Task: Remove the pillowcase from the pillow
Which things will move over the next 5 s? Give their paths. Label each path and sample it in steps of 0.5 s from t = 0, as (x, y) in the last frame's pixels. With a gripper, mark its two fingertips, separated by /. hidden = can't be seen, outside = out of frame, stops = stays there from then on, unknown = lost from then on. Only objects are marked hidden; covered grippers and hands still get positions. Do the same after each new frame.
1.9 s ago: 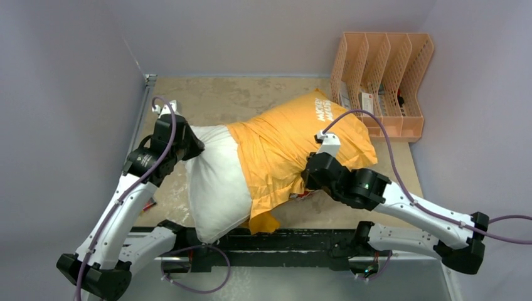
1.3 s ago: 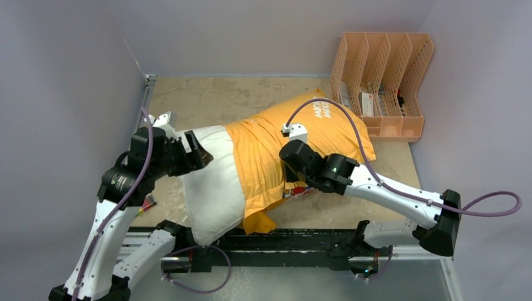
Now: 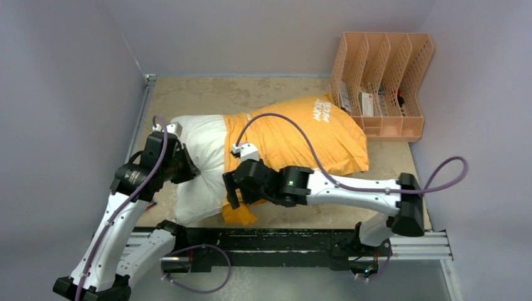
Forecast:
white pillow: (266, 159) (266, 154) (262, 153) (257, 152) (258, 151) (257, 154) (256, 156) (258, 164) (262, 172) (266, 181) (268, 185)
orange pillowcase: (292, 151) (299, 147) (295, 150) (289, 153) (292, 152) (290, 155) (289, 158) (291, 164) (293, 172) (295, 180) (302, 186)
robot's left gripper: (199, 171)/(199, 171) (191, 158)/(192, 158) (185, 150)/(186, 150) (185, 156)/(185, 156) (185, 155)/(185, 155) (181, 156)/(182, 156) (184, 166)/(188, 164) (196, 139)/(213, 132) (223, 160)/(224, 160) (222, 163)/(223, 163) (220, 167)/(220, 166)
robot's right gripper: (229, 197)/(249, 187) (275, 188)/(275, 188) (269, 185)/(276, 183) (271, 166)/(292, 162) (314, 160)/(314, 160) (302, 158)/(318, 157) (258, 133)/(274, 127) (268, 165)/(268, 165) (276, 166)/(290, 165) (239, 137)/(257, 131) (283, 141)/(283, 141)

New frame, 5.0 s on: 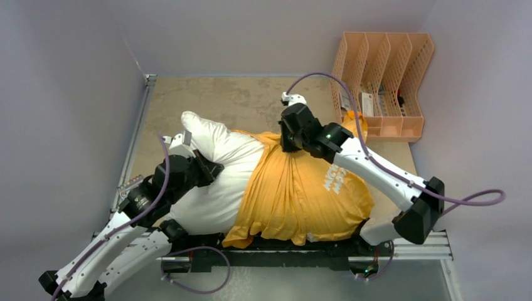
robot's left gripper: (220, 167)/(221, 166) (217, 168)/(217, 168) (215, 167)/(216, 166) (207, 169)/(208, 168) (207, 168)/(208, 168) (208, 168)/(209, 168) (205, 170)/(206, 170) (206, 169)/(207, 168) (206, 169)/(207, 168) (207, 169)/(208, 169) (203, 170)/(203, 169)
robot's right gripper: (284, 141)/(284, 141) (283, 136)/(298, 133) (293, 144)/(307, 142) (355, 133)/(355, 133) (316, 124)/(338, 123) (315, 146)/(317, 146) (342, 139)/(344, 139) (315, 127)/(331, 127) (301, 151)/(301, 151) (320, 145)/(320, 145) (283, 133)/(301, 130)

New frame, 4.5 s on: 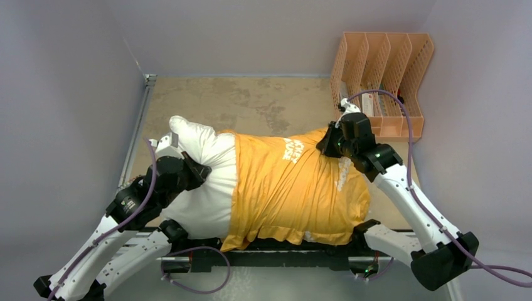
white pillow: (263, 186) (261, 187) (261, 187) (262, 186) (255, 180) (249, 175) (247, 170) (246, 165) stops
orange pillowcase: (298, 188) (296, 188) (297, 188) (303, 189) (295, 184) (287, 178) (283, 174) (283, 168) (283, 163) stops
robot's left gripper: (207, 169)/(208, 169) (203, 170)/(203, 169) (202, 170)/(203, 170) (204, 170)/(205, 169) (204, 160)/(205, 160) (201, 139)/(202, 139) (184, 140)/(203, 133) (194, 183)/(212, 176) (208, 177)/(208, 176) (207, 175)/(209, 174) (192, 190)/(210, 181)
robot's right gripper: (319, 145)/(319, 145) (278, 136)/(297, 131) (289, 147)/(289, 147) (299, 143)/(310, 143) (286, 161)/(299, 156) (266, 194)/(277, 183) (264, 180)/(275, 176) (259, 168)/(273, 167) (252, 178)/(267, 172) (235, 196)/(253, 186) (249, 186)/(249, 186)

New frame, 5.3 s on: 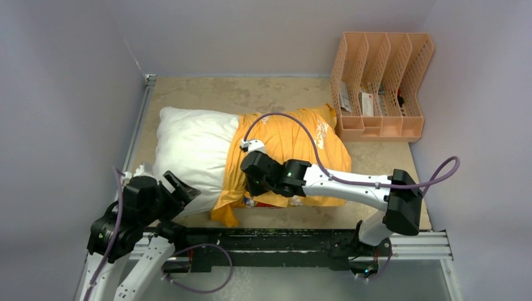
white pillow: (247, 160) (247, 159) (249, 156) (251, 153) (251, 152) (247, 155) (247, 153) (255, 155) (263, 167) stops
orange pillowcase: (285, 160) (285, 159) (288, 157) (291, 155) (291, 156) (283, 163) (282, 161) (295, 157) (308, 165) stops
robot's left gripper: (184, 206)/(199, 191) (196, 198)/(205, 179) (204, 171)/(204, 170) (195, 167)/(196, 166) (191, 158)/(192, 158) (184, 163)/(185, 162) (181, 161)/(181, 160) (164, 156)/(165, 155) (191, 149)/(207, 143) (236, 166)/(256, 169) (233, 169)/(234, 169)
robot's right gripper: (248, 187)/(248, 187) (247, 185)/(247, 185) (246, 180)/(246, 180) (269, 182)/(269, 182) (277, 176)/(277, 176) (282, 176)/(300, 174) (286, 184)/(286, 184) (335, 177)/(335, 177) (314, 171)/(326, 171) (298, 172)/(315, 170) (318, 166)/(318, 166)

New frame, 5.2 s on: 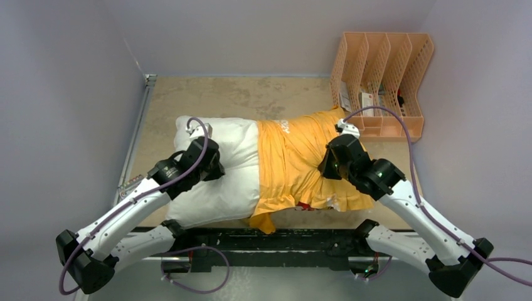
white pillow: (265, 168) (264, 168) (260, 168) (231, 173) (229, 173) (230, 172) (239, 170) (253, 171) (264, 167) (270, 163) (271, 163)
orange pillowcase: (310, 165) (309, 165) (304, 165) (268, 179) (267, 180) (268, 180) (279, 176) (294, 176) (299, 169) (301, 162) (303, 162)
robot's left gripper: (222, 169)/(222, 169) (220, 170)/(226, 169) (217, 165)/(235, 162) (215, 160)/(234, 157) (211, 162)/(230, 158) (201, 162)/(224, 157) (197, 162)/(221, 156) (209, 151)/(231, 146) (221, 157)/(231, 154) (222, 154)/(222, 153) (223, 152)/(223, 151)
robot's right gripper: (320, 166)/(321, 166) (339, 143)/(365, 151) (318, 155)/(321, 156) (298, 168)/(314, 168) (313, 158)/(329, 167) (324, 162)/(324, 162) (350, 163)/(350, 163) (358, 159)/(358, 159) (364, 154)/(364, 154) (389, 142)/(389, 142) (360, 143)/(372, 152)

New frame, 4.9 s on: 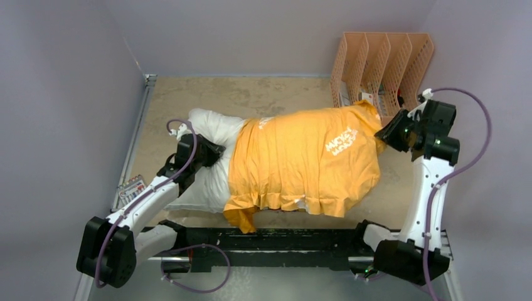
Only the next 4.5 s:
white pillow: (271, 163) (270, 165) (269, 165) (266, 162) (265, 163) (266, 161) (268, 160) (264, 165) (260, 169) (261, 171)
orange pillowcase: (303, 161) (303, 166) (301, 167) (292, 163) (291, 164) (292, 162) (300, 161) (298, 168) (298, 175) (305, 177)
robot's left gripper: (222, 152)/(222, 152) (223, 153)/(224, 152) (220, 152)/(221, 152) (216, 151)/(217, 150) (217, 151)/(217, 150) (216, 151)/(216, 151) (216, 151)/(217, 150) (211, 150)/(214, 146) (201, 150)/(215, 142) (210, 155)/(224, 150)
robot's right gripper: (377, 134)/(381, 137) (344, 170)/(355, 182) (404, 143)/(404, 143) (387, 129)/(405, 141) (332, 158)/(338, 166) (356, 145)/(356, 145) (383, 139)/(383, 139) (372, 131)/(388, 143) (290, 151)/(308, 150) (297, 161)/(297, 161)

